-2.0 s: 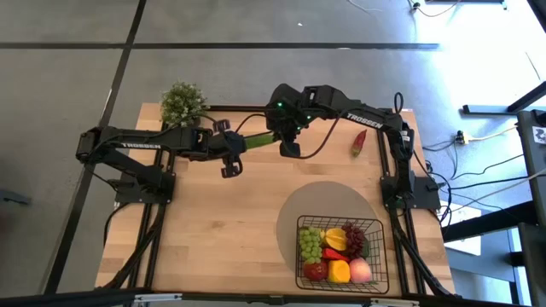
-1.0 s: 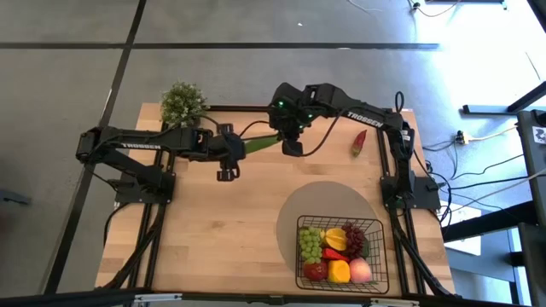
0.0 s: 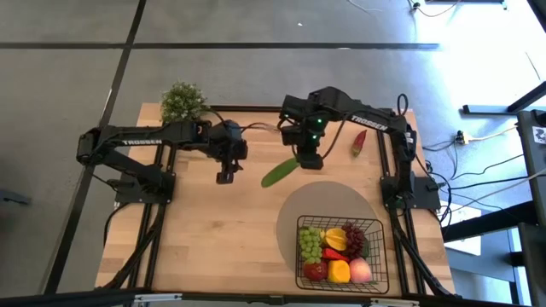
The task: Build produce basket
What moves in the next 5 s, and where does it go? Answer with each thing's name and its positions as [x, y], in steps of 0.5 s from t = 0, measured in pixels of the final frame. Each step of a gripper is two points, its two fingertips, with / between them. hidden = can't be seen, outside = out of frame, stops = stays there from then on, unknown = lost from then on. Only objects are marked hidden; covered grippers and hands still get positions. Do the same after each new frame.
green cucumber: [282, 171] [306, 195] [340, 227] [351, 239] [347, 239] stops
robot's left gripper: [245, 160]/[244, 169] [243, 151]/[243, 160] [242, 140]/[242, 150] [242, 140]/[242, 150] [242, 140]/[242, 150] [242, 140]/[242, 150] [241, 137]/[242, 147] [242, 129]/[244, 138] [255, 131]/[254, 141] [259, 131]/[257, 140] [262, 125]/[261, 135]
robot's right gripper: [298, 161]/[298, 161] [319, 174]/[319, 174] [362, 225]/[362, 225] [365, 230]/[365, 230] [358, 230]/[358, 228] [354, 228]/[356, 222] [343, 200]/[347, 194] [339, 141]/[345, 138] [356, 134]/[363, 134] [355, 141]/[361, 143] [356, 138]/[362, 141]

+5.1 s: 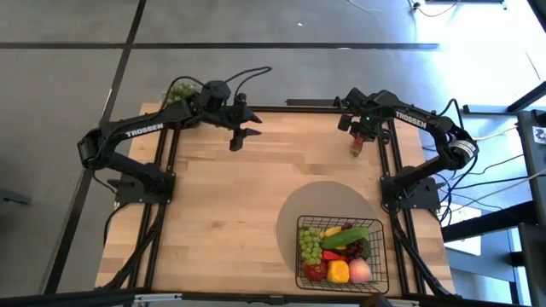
dark red chili pepper: [359, 143] [359, 143] [359, 143] [359, 143] [359, 143] [359, 143] [358, 143] [357, 146] [357, 150] [353, 181] [347, 219]
robot's right gripper: [356, 138]/[362, 140] [356, 138]/[362, 140] [355, 139]/[361, 141] [353, 144]/[361, 146] [353, 141]/[368, 146] [350, 146]/[364, 150] [353, 147]/[357, 149] [348, 151]/[354, 152] [351, 152]/[355, 153] [352, 169]/[355, 167] [363, 231]/[363, 226]

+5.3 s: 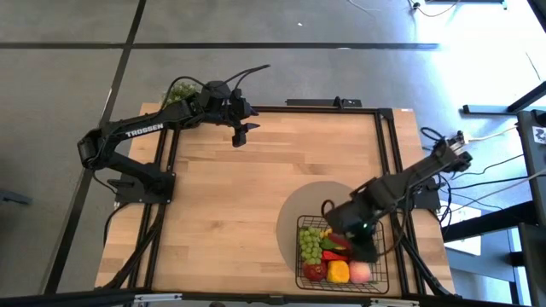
dark red chili pepper: [344, 242] [343, 249] [343, 255] [343, 260] stops
robot's left gripper: [259, 115]/[260, 124] [261, 120]/[262, 130] [263, 131]/[262, 141] [264, 137]/[261, 147] [258, 137]/[255, 147] [235, 147]/[232, 156] [228, 151]/[225, 159] [209, 142]/[209, 142] [167, 146]/[167, 146] [138, 150]/[138, 150] [154, 153]/[154, 153]
robot's right gripper: [360, 250]/[359, 245] [353, 262]/[353, 256] [353, 266]/[353, 260] [355, 266]/[354, 255] [363, 265]/[363, 251] [360, 256]/[360, 256] [329, 239]/[329, 238] [328, 189]/[328, 189] [361, 161]/[361, 161] [367, 166]/[367, 166] [383, 161]/[383, 161]

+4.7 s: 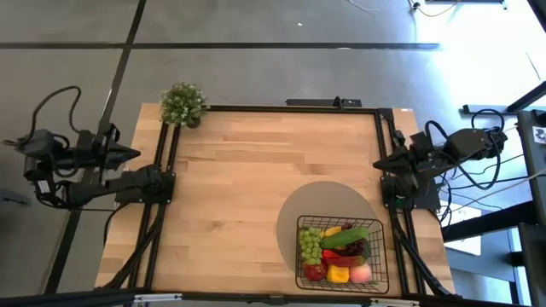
robot's left gripper: [138, 151]/[138, 151] [164, 158]/[164, 158] [188, 162]/[188, 162] [210, 171]/[210, 171] [212, 177]/[212, 177] stops
robot's right gripper: [372, 167]/[372, 167] [392, 160]/[392, 160] [386, 174]/[386, 174] [368, 196]/[368, 196] [354, 206]/[354, 206] stops

